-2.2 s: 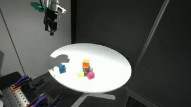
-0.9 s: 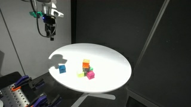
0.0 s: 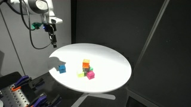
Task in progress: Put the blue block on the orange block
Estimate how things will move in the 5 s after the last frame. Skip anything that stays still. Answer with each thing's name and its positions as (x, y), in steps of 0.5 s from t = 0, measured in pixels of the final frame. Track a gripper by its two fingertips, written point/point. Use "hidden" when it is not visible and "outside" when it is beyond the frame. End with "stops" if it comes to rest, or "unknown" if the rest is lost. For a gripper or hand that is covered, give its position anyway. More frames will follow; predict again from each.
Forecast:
gripper: (55, 48)/(53, 45) (60, 53)/(58, 49) (62, 60)/(60, 55) (63, 64)/(60, 59) (63, 63)/(60, 59) (63, 64)/(60, 60) (62, 67)/(60, 63) (63, 68)/(61, 64) (63, 70)/(61, 65) (63, 71)/(61, 67) (62, 71)/(61, 68)

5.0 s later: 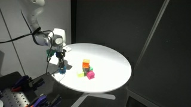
blue block: (62, 70) (60, 65) (59, 59) (60, 52) (64, 48) (69, 46) (73, 46) (75, 47) (75, 47) (75, 47) (77, 46)
gripper: (62, 71)/(61, 68) (59, 68)/(58, 65) (59, 60)/(57, 58) (61, 53)/(58, 52) (64, 49)/(61, 48) (71, 46)/(67, 45) (76, 47)/(71, 46) (78, 47)/(73, 47) (78, 47)/(73, 47) (78, 47)/(73, 47) (79, 47)/(74, 46)

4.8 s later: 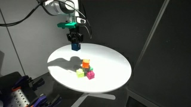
blue block: (76, 47) (79, 46) (82, 46) (85, 47) (88, 49) (88, 51) (87, 52) stops
gripper: (78, 47)/(73, 46) (82, 46)/(76, 46) (85, 46)/(79, 46) (88, 47)/(83, 47) (91, 50)/(85, 50) (91, 51)/(86, 51) (90, 53)/(85, 52) stops

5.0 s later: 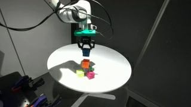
blue block: (86, 52) (86, 54) (87, 56) (87, 56) stops
gripper: (90, 53)/(84, 53) (90, 55)/(84, 55) (90, 56)/(84, 56) (90, 56)/(84, 56) (90, 57)/(84, 57) (90, 57)/(83, 57) (92, 56)/(82, 56) (93, 51)/(82, 51) (90, 46)/(79, 45) (85, 43)/(74, 41) (76, 42)/(66, 40)

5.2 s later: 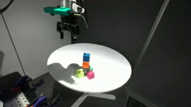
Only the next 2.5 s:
gripper: (73, 42)/(63, 39) (69, 41)/(58, 38) (67, 41)/(56, 38) (62, 43)/(53, 40) stops

